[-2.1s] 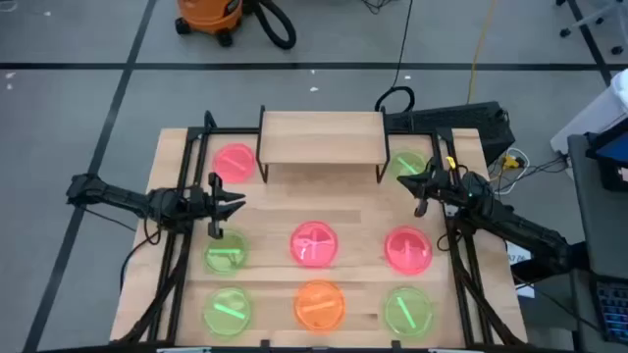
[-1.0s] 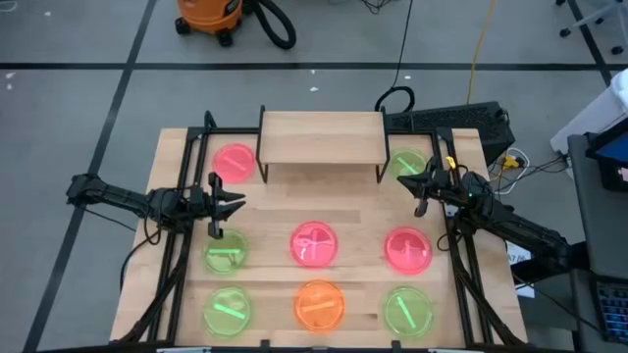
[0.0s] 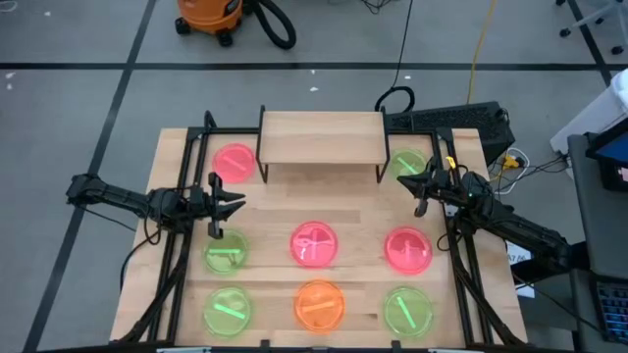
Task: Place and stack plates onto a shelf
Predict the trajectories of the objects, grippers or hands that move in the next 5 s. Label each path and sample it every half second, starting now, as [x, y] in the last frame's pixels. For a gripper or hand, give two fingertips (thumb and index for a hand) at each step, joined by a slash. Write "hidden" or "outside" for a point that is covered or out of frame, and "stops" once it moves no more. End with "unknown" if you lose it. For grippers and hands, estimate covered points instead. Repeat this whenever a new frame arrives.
robot's right gripper: [396, 180]/[396, 180] [396, 180]/[396, 180] [396, 180]/[396, 180] [397, 179]/[397, 178] [397, 178]/[397, 177] [398, 175]/[398, 174] [392, 173]/[392, 172] [393, 165]/[393, 164] [391, 167]/[393, 163] [396, 177]/[399, 170] [395, 183]/[397, 175]

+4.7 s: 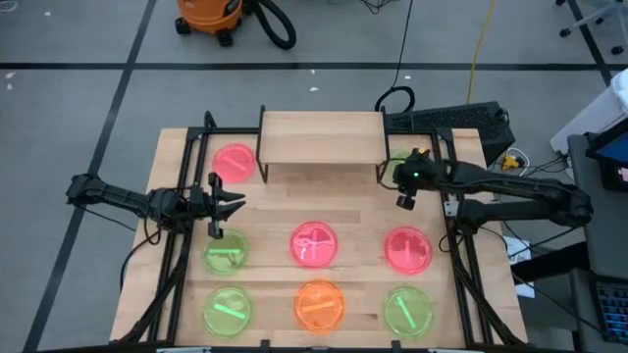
robot's right gripper: [394, 182]/[396, 174] [398, 176]/[401, 169] [396, 185]/[399, 178] [396, 180]/[400, 174] [391, 176]/[395, 170] [395, 183]/[400, 177] [394, 182]/[399, 176] [401, 181]/[406, 176] [404, 177]/[404, 177] [405, 164]/[405, 164] [402, 164]/[403, 164]

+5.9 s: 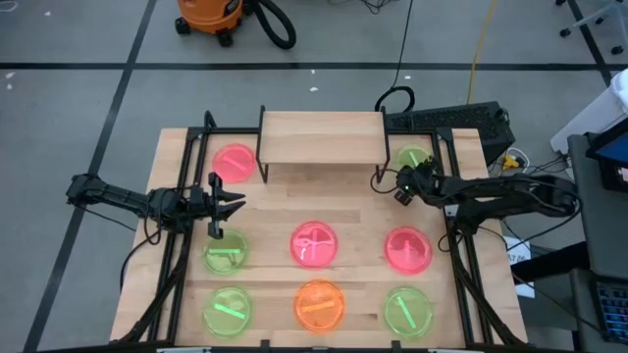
green translucent plate: [413, 162] [413, 159] [409, 152] [404, 144] [400, 124] [380, 118] [362, 125] [359, 130] [359, 134] [366, 133] [365, 134]
robot's right gripper: [405, 175]/[412, 167] [408, 174]/[412, 170] [407, 172]/[408, 172] [403, 159]/[403, 159] [403, 135]/[403, 135] [379, 133]/[379, 133] [358, 144]/[358, 144] [355, 150]/[355, 149] [356, 149]/[357, 146] [354, 152]/[355, 147] [360, 149]/[361, 148]

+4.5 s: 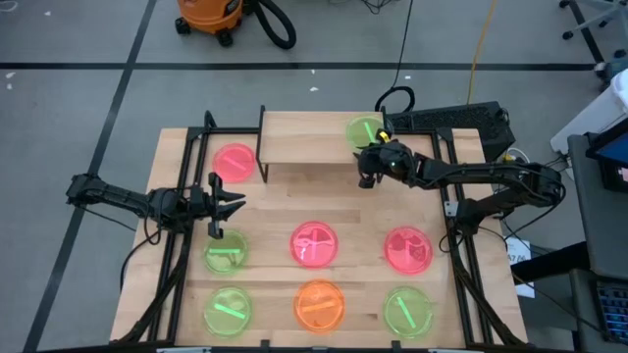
green translucent plate: [366, 133] [365, 134] [363, 135] [358, 137] [354, 138] [352, 135] stops
robot's right gripper: [354, 152]/[355, 147] [360, 149]/[361, 148] [354, 152]/[354, 152] [348, 156]/[348, 156] [347, 155]/[347, 155] [346, 150]/[346, 150] [343, 150]/[343, 150] [343, 154]/[343, 154] [340, 154]/[340, 150] [349, 151]/[350, 146] [384, 163]/[386, 158]

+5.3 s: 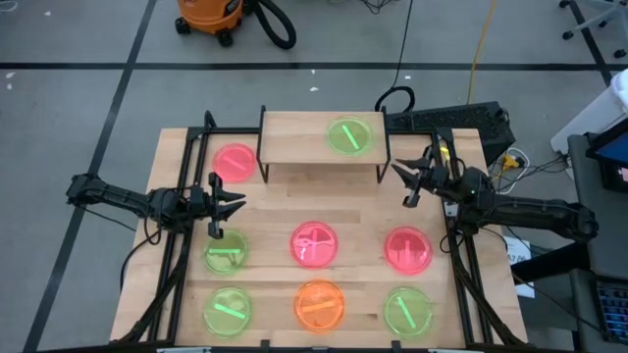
human hand: outside outside outside outside [312, 334]/[330, 317] [308, 322]/[331, 303] [343, 309]/[363, 290] outside outside outside outside
robot's left gripper: [246, 197]/[246, 203] [246, 197]/[246, 203] [246, 197]/[246, 203] [246, 197]/[246, 203] [246, 197]/[246, 203] [246, 197]/[246, 203] [246, 197]/[246, 203] [246, 197]/[246, 203] [246, 197]/[246, 203] [244, 196]/[245, 201] [240, 176]/[243, 180]

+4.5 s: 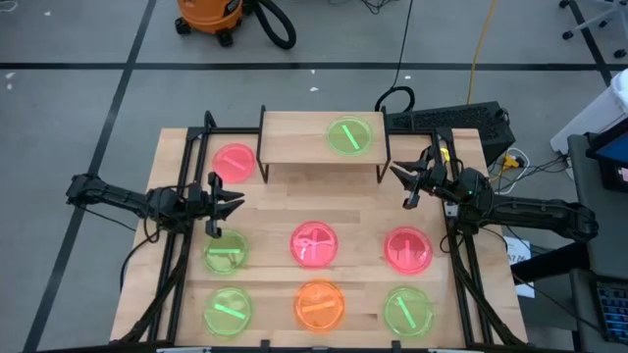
pink translucent plate: [234, 163] [234, 163] [234, 163] [234, 163] [234, 163] [234, 163] [234, 160] [227, 158] [226, 146] [222, 130] [223, 112]
robot's left gripper: [244, 196]/[245, 201] [240, 176]/[243, 180] [237, 176]/[240, 180] [233, 177]/[236, 181] [234, 178]/[237, 182] [235, 179]/[238, 183] [232, 176]/[235, 180] [237, 177]/[237, 177] [238, 163]/[238, 163] [233, 151]/[233, 151] [239, 129]/[239, 129]

